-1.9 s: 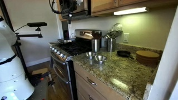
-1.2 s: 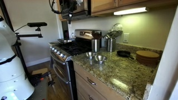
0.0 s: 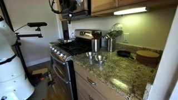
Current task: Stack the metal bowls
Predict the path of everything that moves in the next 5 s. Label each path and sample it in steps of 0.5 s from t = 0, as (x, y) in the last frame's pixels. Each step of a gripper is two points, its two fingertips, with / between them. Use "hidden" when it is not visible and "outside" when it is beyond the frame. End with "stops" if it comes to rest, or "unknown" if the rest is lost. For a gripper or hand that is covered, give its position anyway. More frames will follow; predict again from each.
gripper: (71, 20)/(70, 24) (71, 20)/(70, 24) (71, 20)/(70, 24) (71, 20)/(70, 24) (71, 21)/(71, 24) (77, 25)/(77, 28) (84, 34)/(85, 36) (88, 45)/(90, 46) (89, 46)/(90, 47) (97, 53)/(95, 51) (100, 61)/(97, 57)

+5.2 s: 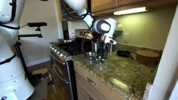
small metal bowl: (101, 59) (101, 59) (101, 59) (101, 59) (101, 59) (101, 58) (101, 55) (100, 53) (97, 52) (95, 51) (93, 51)
gripper: (101, 63)/(98, 59) (104, 65)/(100, 60) (106, 66)/(102, 61) (106, 65)/(104, 63) (105, 63)/(105, 63) (106, 63)/(105, 63) (106, 59)/(106, 59) (105, 57)/(105, 56) (102, 55)/(102, 54) (99, 53)/(98, 53) (96, 52)/(95, 51)

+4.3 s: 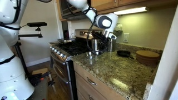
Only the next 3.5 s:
small metal bowl: (96, 51) (94, 51) (92, 52) (90, 52) (91, 54) stops
gripper: (100, 54)/(99, 54) (97, 52)/(97, 52) (94, 52)/(93, 51) (92, 54)/(92, 53) (94, 55)/(93, 54) (95, 56)/(95, 55) (97, 56)/(94, 53) (99, 56)/(94, 52)

